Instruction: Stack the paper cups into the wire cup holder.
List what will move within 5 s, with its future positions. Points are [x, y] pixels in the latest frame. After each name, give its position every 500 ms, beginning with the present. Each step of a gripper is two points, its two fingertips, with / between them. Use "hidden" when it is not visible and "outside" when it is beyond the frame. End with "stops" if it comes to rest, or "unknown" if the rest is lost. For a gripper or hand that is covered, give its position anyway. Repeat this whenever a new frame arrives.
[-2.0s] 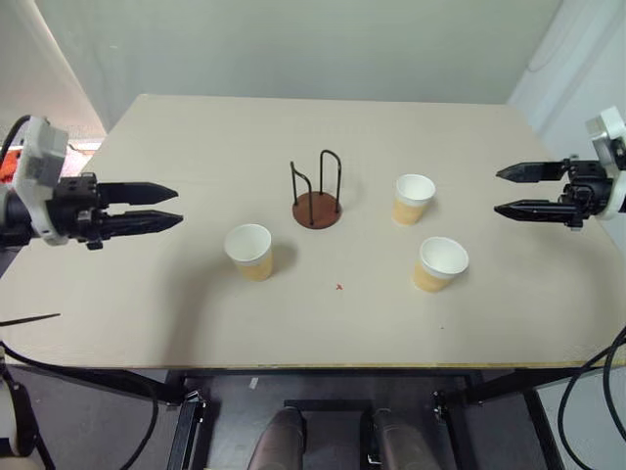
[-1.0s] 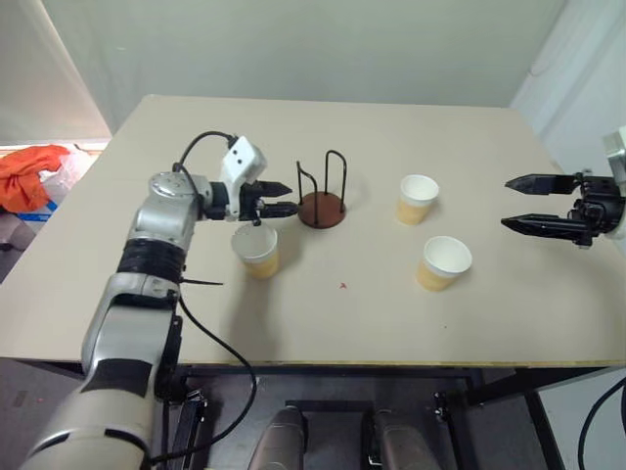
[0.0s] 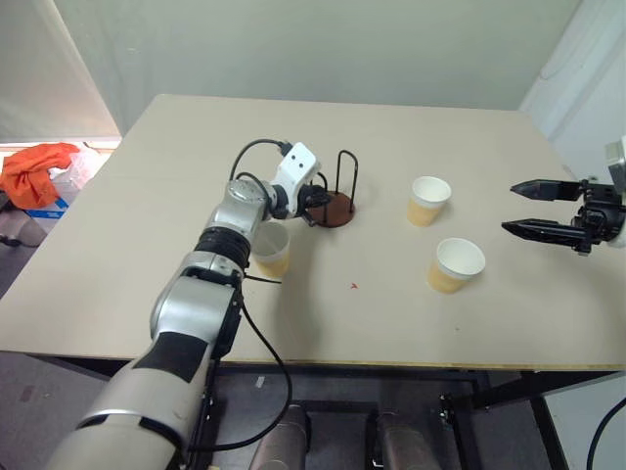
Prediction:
wire cup holder with wooden base: [333, 193] [366, 184] [379, 252] [374, 267] [369, 279] [365, 281] [360, 281] [356, 282] [354, 283] stops
yellow and white paper cup: [456, 265] [458, 266] [460, 267] [457, 266] [454, 265] [451, 265] [443, 238] [399, 229] [373, 238] [361, 259] [352, 275]
yellow and white paper cup: [428, 201] [430, 202] [431, 203] [429, 202] [426, 202] [422, 200] [418, 199] [413, 199] stops
yellow and white paper cup: [269, 249] [271, 250] [273, 251] [271, 250] [267, 249] [261, 252] [256, 253] [251, 254] [248, 255] stops
left gripper: [328, 194]/[332, 199] [356, 184]/[360, 188] [369, 249]/[373, 255] [354, 261]/[361, 288] [336, 265]/[343, 308] [258, 217]/[268, 271] [227, 212]/[239, 268] [217, 225]/[230, 280] [213, 219]/[229, 272] [211, 192]/[236, 239] [207, 170]/[240, 213]
right gripper: [510, 189]/[501, 224] [510, 195]/[504, 233] [455, 233]/[460, 284] [453, 235]/[458, 284] [451, 242]/[457, 288] [443, 257]/[444, 289] [451, 239]/[438, 257] [411, 232]/[399, 251] [393, 223]/[385, 247] [401, 201]/[394, 230] [403, 191]/[399, 215]

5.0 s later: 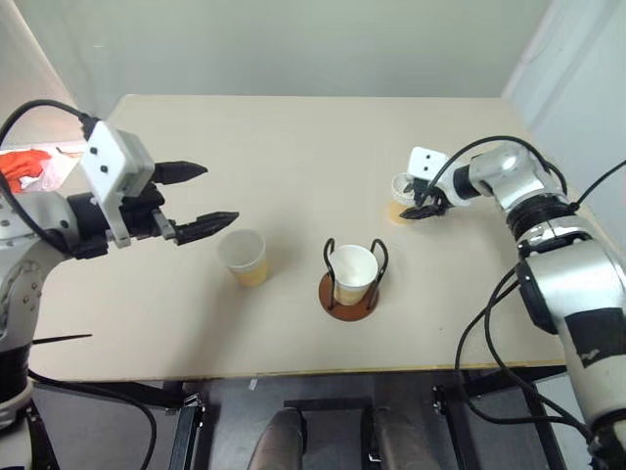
wire cup holder with wooden base: [351, 284] [350, 282] [348, 282] [344, 281] [345, 282] [344, 282] [347, 282] [356, 282] [361, 284] [365, 287] [356, 286]
yellow and white paper cup: [352, 275] [351, 273] [350, 275] [345, 275] [346, 275] [345, 275] [348, 275] [358, 275] [366, 277] [371, 281] [359, 280]
yellow and white paper cup: [408, 198] [397, 192] [364, 223] [358, 245] [347, 267] [346, 267] [349, 267] [359, 268] [367, 270] [372, 274] [360, 273]
yellow and white paper cup: [244, 258] [245, 257] [243, 257] [238, 257] [240, 257] [237, 258] [248, 242] [307, 182] [356, 226] [377, 253] [361, 266]
left gripper: [207, 170]/[240, 213] [213, 179]/[241, 226] [225, 211]/[236, 265] [224, 221]/[235, 275] [231, 235]/[231, 289] [238, 256]/[232, 295] [248, 251]/[255, 266] [297, 188]/[310, 211] [343, 233]/[346, 253] [370, 245]/[350, 268] [317, 210]/[306, 247]
right gripper: [403, 191]/[399, 215] [400, 191]/[392, 204] [380, 227]/[376, 244] [369, 242]/[375, 261] [328, 186]/[344, 243] [323, 167]/[322, 223] [361, 185]/[354, 238] [490, 239]/[471, 286] [507, 231]/[478, 279] [513, 236]/[481, 284] [473, 217]/[455, 265]

